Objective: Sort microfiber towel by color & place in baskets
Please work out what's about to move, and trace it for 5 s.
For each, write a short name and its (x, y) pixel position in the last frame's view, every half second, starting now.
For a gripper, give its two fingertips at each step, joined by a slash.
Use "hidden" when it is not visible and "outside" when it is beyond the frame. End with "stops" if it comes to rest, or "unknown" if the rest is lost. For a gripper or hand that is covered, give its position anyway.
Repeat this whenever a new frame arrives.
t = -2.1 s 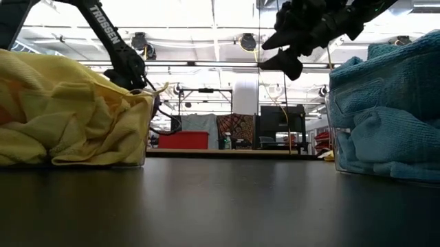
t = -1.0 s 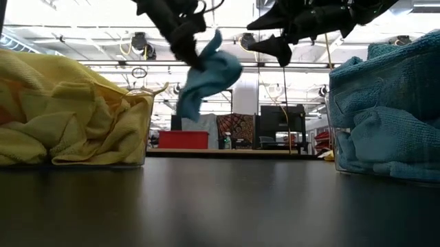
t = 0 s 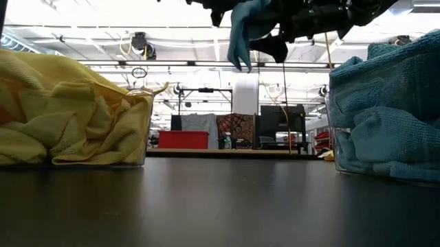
blue microfiber towel: (249, 25) (249, 29) (266, 24) (313, 5) (383, 24) (413, 34) hidden hidden hidden hidden (411, 21)
clear basket of blue towels: (397, 122) (397, 122) (397, 122) (397, 122) (397, 122) (397, 122) (397, 122) (394, 121) (389, 120) (386, 120) (385, 120)
robot's left gripper: outside (262, 4)/(262, 2) (256, 22)/(256, 5) (245, 33)/(242, 9) (244, 34)/(242, 9) (239, 41)/(237, 17) (231, 48)/(228, 25) (229, 53)/(228, 32) (229, 56)/(229, 37) stops
robot's right gripper: (246, 22)/(246, 44) (246, 23)/(245, 30) (270, 15)/(270, 15) outside outside outside outside outside outside outside outside

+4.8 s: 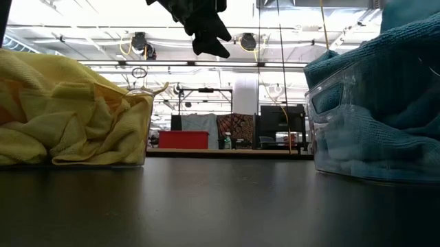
blue microfiber towel: (412, 22) (410, 21) (397, 23) (387, 32) (368, 35) (368, 31) (368, 33) (370, 41) (393, 35) (415, 29) (404, 24)
robot's left gripper: (229, 56)/(229, 39) (260, 32)/(259, 8) (326, 29)/outside (365, 41)/(364, 3) (377, 32)/(374, 1) (369, 33)/(369, 31) (369, 29)/(368, 28) (368, 31)/(365, 20) (345, 52)/(333, 19) (332, 55)/(320, 25) (326, 48)/(313, 17)
robot's right gripper: outside outside outside/(423, 69) outside/(405, 84) (402, 69)/(381, 88) (410, 3)/(389, 37) (384, 26)/(369, 49) (408, 53)/(407, 54) outside outside outside/(426, 14)

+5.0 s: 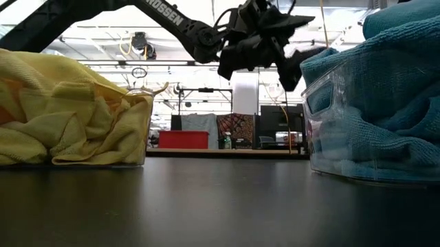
robot's left gripper: (326, 48)/(313, 17) outside outside outside outside outside outside (246, 3)/outside stops
robot's right gripper: outside/(426, 14) (407, 50)/(394, 56) (404, 88)/(384, 87) (350, 72)/(337, 73) (349, 113)/(341, 111) (337, 123)/(335, 123) (342, 146)/(347, 145) (338, 145)/(347, 144) (346, 147)/(353, 148) (352, 148)/(357, 148) (353, 157)/(358, 156)

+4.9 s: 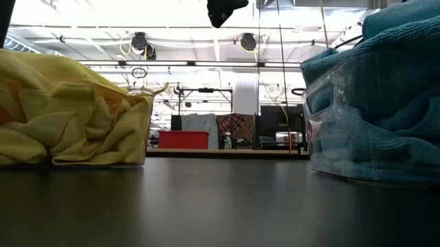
yellow microfiber towel: hidden hidden (327, 141) (309, 115) (311, 81) (308, 58) (297, 49) (266, 42) (207, 38) (148, 34) (113, 50)
robot's left gripper: (246, 2)/outside (246, 2)/outside (258, 7)/outside (282, 42)/(286, 28) (288, 68)/(291, 45) (305, 64)/(304, 39) (306, 42)/(306, 39) outside outside outside (110, 37)/(109, 36)
robot's right gripper: (352, 156)/(357, 155) (355, 159)/(355, 159) (333, 114)/(333, 114) (306, 48)/(306, 48) (303, 11)/(303, 11) outside outside outside/(336, 1) outside/(330, 20) stops

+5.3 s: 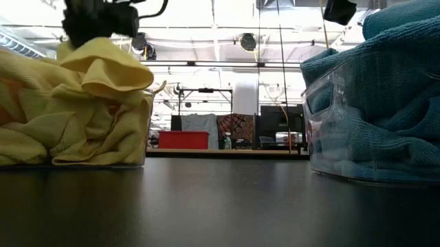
yellow microfiber towel: (103, 68) (96, 93) (93, 81) (91, 69) (90, 69) (90, 77) (92, 89) (96, 88) (102, 75) (105, 72) (105, 77)
robot's left gripper: (94, 68)/(94, 68) (72, 124)/(71, 123) (72, 134)/(71, 133) (76, 80)/(67, 60) (89, 45)/(79, 17) (100, 59)/(99, 57) (85, 116)/(84, 115) (91, 120)/(90, 117) (128, 44)/(123, 17) (95, 24)/outside outside
robot's right gripper: outside/(332, 18) outside/(328, 17) outside/(324, 16) outside/(324, 16) outside/(324, 16) outside/(323, 15) outside/(321, 15) outside/(318, 14) outside/(318, 14) outside/(318, 14) outside/(312, 12)

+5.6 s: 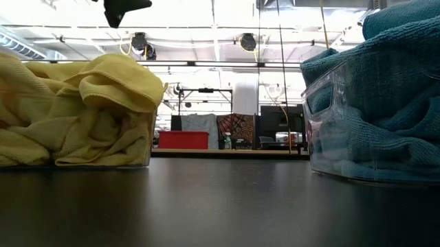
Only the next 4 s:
robot's left gripper: (153, 4)/outside (142, 12)/outside (143, 32)/(140, 17) (142, 52)/(139, 38) (132, 59)/(128, 45) (123, 54)/(118, 41) stops
robot's right gripper: outside outside (312, 6)/(304, 19) (323, 40)/(316, 50) (332, 50)/(324, 57) (334, 44)/(327, 54) stops

